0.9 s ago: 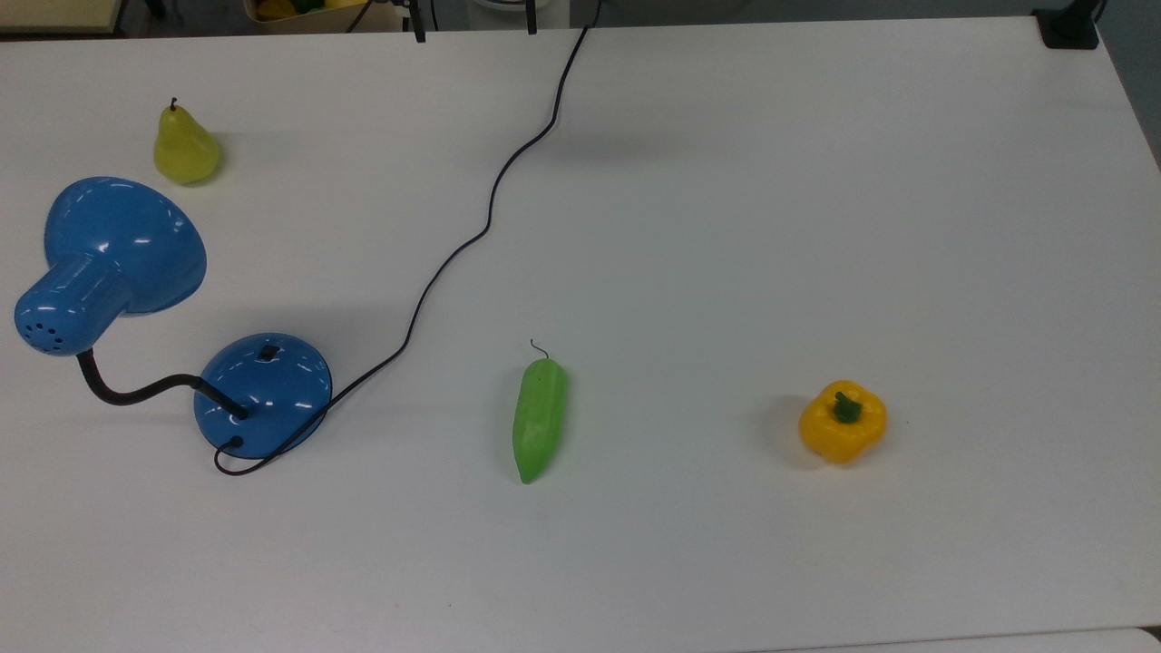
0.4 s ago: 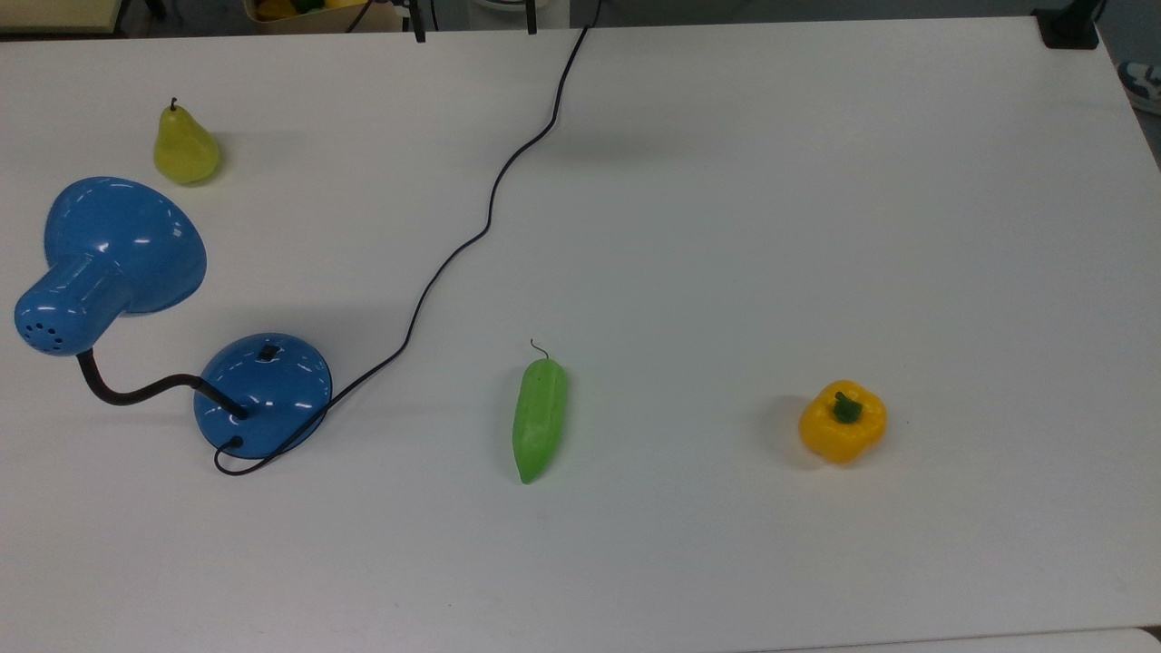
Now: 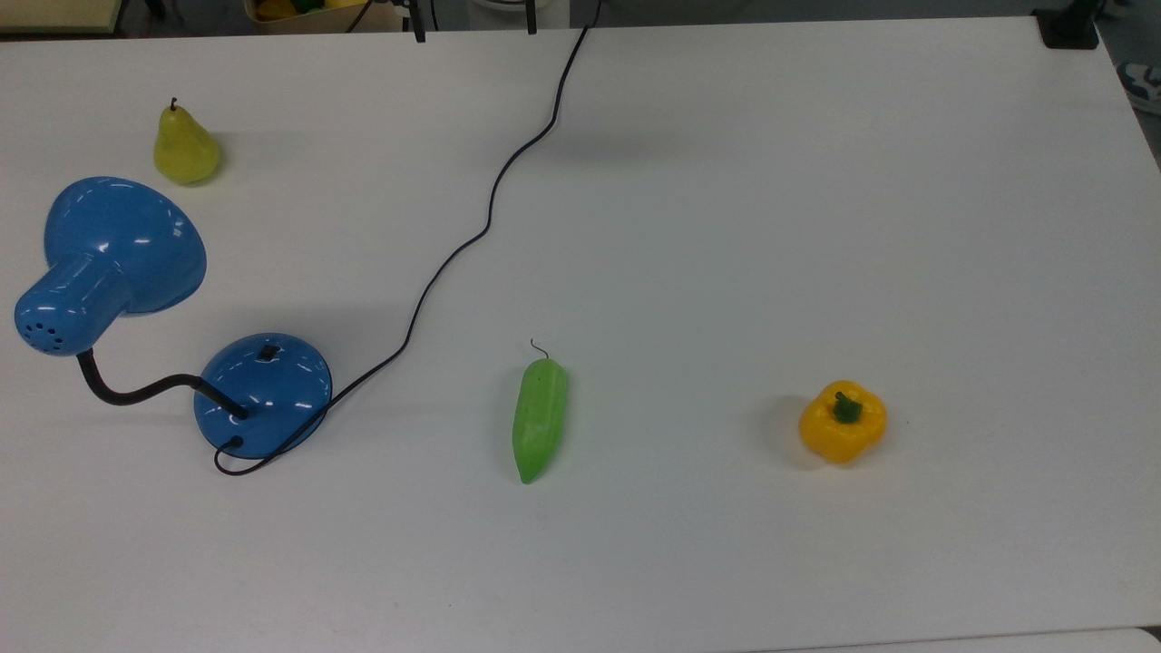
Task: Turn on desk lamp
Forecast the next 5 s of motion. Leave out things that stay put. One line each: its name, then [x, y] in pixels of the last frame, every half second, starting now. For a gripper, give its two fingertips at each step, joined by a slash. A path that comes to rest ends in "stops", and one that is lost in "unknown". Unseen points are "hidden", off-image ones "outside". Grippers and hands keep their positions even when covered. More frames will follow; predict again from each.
gripper: [425, 35]/[526, 27] [426, 36]/[524, 28] [469, 44]/[485, 43] [471, 45]/[472, 45] [458, 51]/[459, 51] [391, 105]/[392, 105] [352, 196]/[353, 196] [314, 262]/[315, 262] [270, 304]/[271, 304] [265, 332]/[266, 332] [261, 342]/[262, 343]

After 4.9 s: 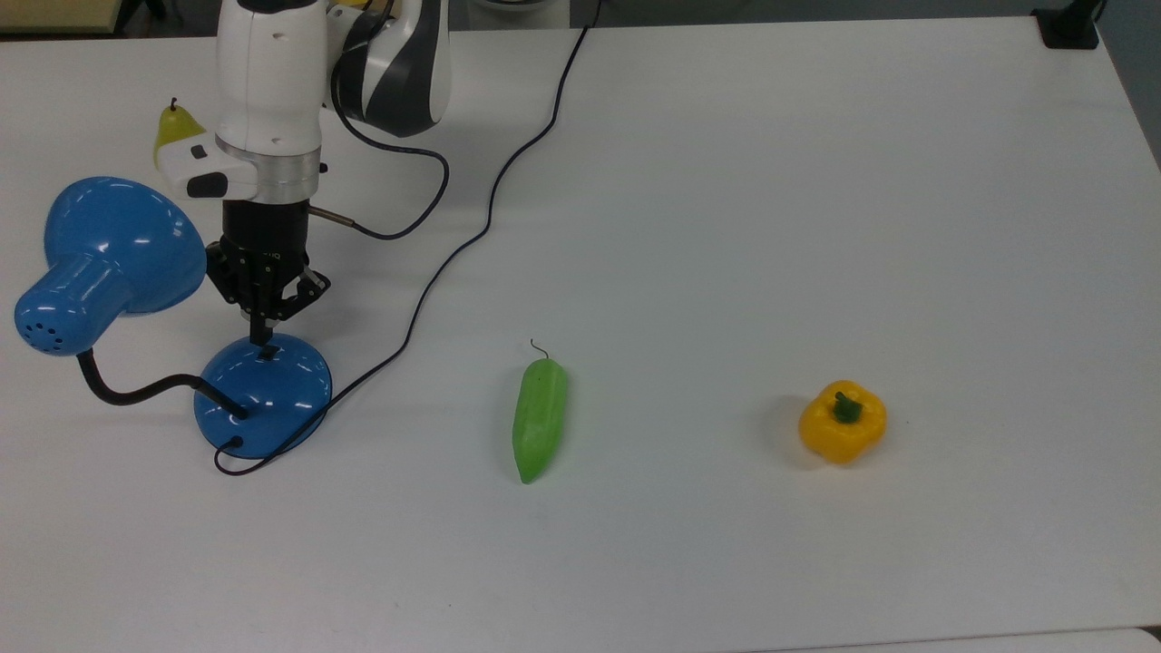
gripper: [261, 341]/[262, 341] [261, 354]/[261, 354] [260, 356]/[260, 356] [260, 357]/[261, 357] [261, 358]/[262, 358] [259, 357]/[260, 357] [263, 322]/[264, 323] [304, 234]/[320, 238] [282, 96]/[361, 118] [320, 22]/[409, 44] [420, 20]/[518, 32]

